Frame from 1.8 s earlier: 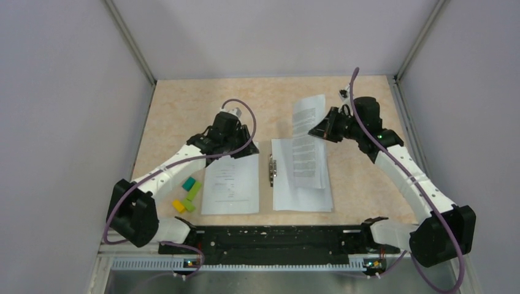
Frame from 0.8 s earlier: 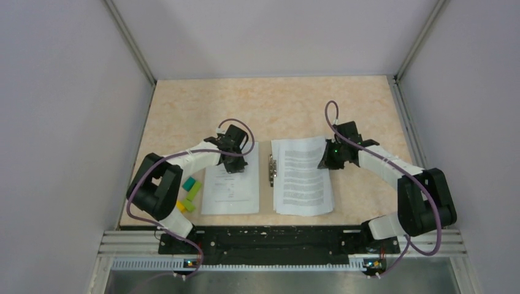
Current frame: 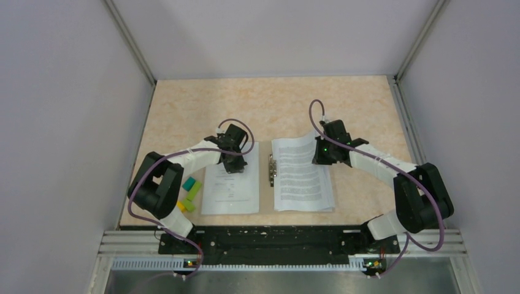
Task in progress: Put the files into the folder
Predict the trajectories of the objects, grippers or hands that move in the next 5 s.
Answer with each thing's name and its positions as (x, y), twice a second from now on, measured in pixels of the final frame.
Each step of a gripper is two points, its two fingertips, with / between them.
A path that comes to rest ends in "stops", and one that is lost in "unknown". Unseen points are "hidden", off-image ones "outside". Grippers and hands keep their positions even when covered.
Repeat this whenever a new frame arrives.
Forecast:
robot's left gripper: (242, 171)/(242, 171) (242, 171)/(242, 171) (248, 168)/(249, 168) (263, 178)/(263, 178) stops
robot's right gripper: (313, 161)/(313, 161) (308, 161)/(323, 162) (312, 162)/(333, 167) (311, 163)/(331, 169) (312, 165)/(333, 169) (305, 166)/(327, 169) (305, 166)/(327, 169) (305, 167)/(327, 171) (303, 168)/(325, 172) stops

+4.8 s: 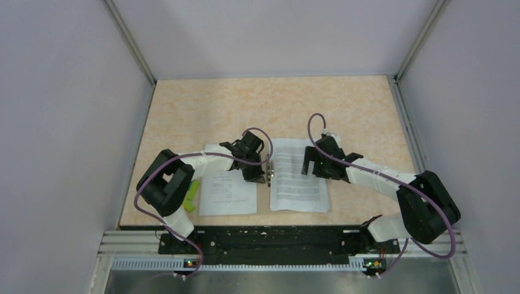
robot's left gripper: (264, 182)/(264, 182) (264, 182)/(264, 182) (264, 181)/(264, 181) (264, 182)/(264, 182) (264, 182)/(264, 182) (264, 182)/(264, 182) (264, 181)/(264, 181) (264, 181)/(264, 181) (253, 170)/(253, 170) (236, 185)/(236, 185) (235, 189)/(235, 189)
robot's right gripper: (303, 171)/(325, 174) (305, 164)/(327, 167) (291, 136)/(298, 136) (286, 133)/(292, 133) (281, 134)/(287, 134) (280, 138)/(286, 137) (276, 138)/(288, 138) (291, 131)/(299, 131) (280, 159)/(286, 159) (270, 166)/(274, 165) (271, 166)/(274, 166)

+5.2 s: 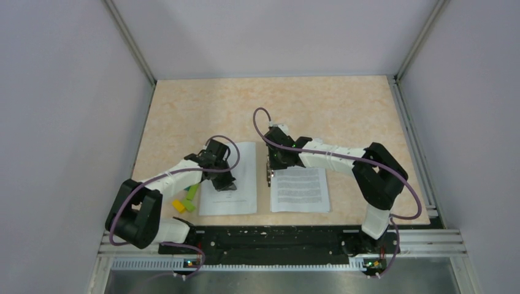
printed paper sheet: (299, 176) (299, 176) (299, 176) (301, 174) (304, 173) (313, 166) (317, 164) stops
beige folder with metal clip: (265, 177) (265, 177) (265, 177) (266, 176) (270, 175) (282, 171) (285, 169) stops
robot's left gripper: (235, 188)/(235, 188) (235, 188)/(235, 188) (235, 188)/(235, 188) (237, 188)/(237, 188) (239, 187)/(239, 187) (248, 185)/(248, 185) (242, 178)/(242, 178) (235, 178)/(235, 178) (232, 186)/(232, 186) stops
robot's right gripper: (271, 167)/(273, 167) (272, 168)/(273, 168) (272, 170)/(273, 170) (275, 176)/(276, 176) (276, 176)/(278, 176) (290, 169)/(292, 169) (292, 167)/(294, 167) (292, 166)/(295, 166) (286, 157)/(290, 157) (285, 163)/(288, 163) (285, 163)/(287, 163)

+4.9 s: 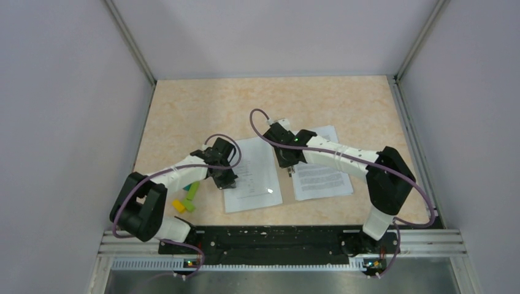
robot's right gripper: (285, 163)/(287, 162) (287, 163)/(288, 163) (290, 168)/(291, 167) (293, 171)/(294, 171) (301, 179)/(302, 179) (285, 158)/(288, 157) (288, 159)/(290, 159) (290, 162)/(292, 162) (292, 165)/(293, 164) stops

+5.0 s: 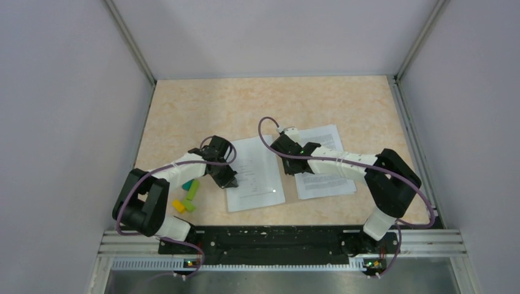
robot's left gripper: (236, 186)/(236, 186) (236, 186)/(236, 186) (236, 186)/(236, 186) (236, 186)/(236, 186) (236, 186)/(236, 186) (236, 186)/(236, 186) (236, 185)/(236, 185) (237, 177)/(237, 176) (227, 169)/(236, 163) (221, 170)/(234, 161) (219, 169)/(233, 161)

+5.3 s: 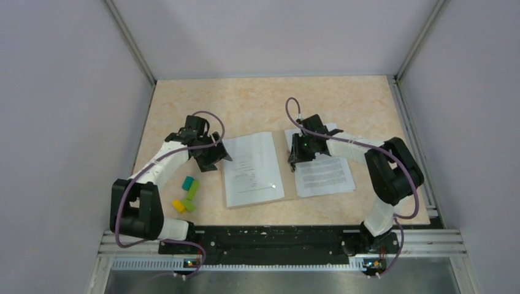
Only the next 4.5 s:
printed paper sheet: (320, 160) (320, 160) (320, 160) (319, 160) (312, 159) (309, 159) stops
beige folder with metal clip: (288, 165) (288, 164) (288, 163) (287, 161) (283, 158) (285, 155) (288, 153) (299, 153) (303, 153) (305, 156)
robot's left gripper: (217, 168)/(231, 159) (217, 166)/(231, 156) (224, 172)/(237, 161) (229, 158)/(241, 147) (233, 152)/(246, 141) (234, 149)/(247, 140) (247, 140)/(261, 133) (273, 136)/(288, 132) (293, 137)/(309, 133) (304, 149)/(318, 145)
robot's right gripper: (291, 161)/(295, 161) (291, 160)/(295, 161) (291, 160)/(295, 161) (290, 161)/(294, 161) (280, 158)/(285, 159) (272, 158)/(280, 159) (274, 158)/(285, 159) (307, 132)/(328, 135) (325, 117)/(350, 121) (325, 114)/(353, 119)

